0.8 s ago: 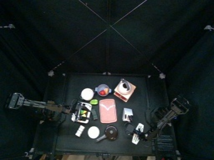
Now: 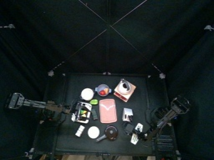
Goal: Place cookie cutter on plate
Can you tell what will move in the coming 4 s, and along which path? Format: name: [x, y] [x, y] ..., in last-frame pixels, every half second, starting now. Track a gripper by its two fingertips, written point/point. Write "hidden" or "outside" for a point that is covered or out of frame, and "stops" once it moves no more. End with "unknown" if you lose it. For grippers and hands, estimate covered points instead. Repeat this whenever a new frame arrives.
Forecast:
right gripper: [129, 132]/[130, 129] [127, 130]/[129, 127] [124, 126]/[126, 123] [121, 119]/[123, 116] [118, 115]/[120, 112] [115, 112]/[117, 110] [110, 113]/[112, 110] [109, 114]/[111, 112] [109, 115]/[111, 113]

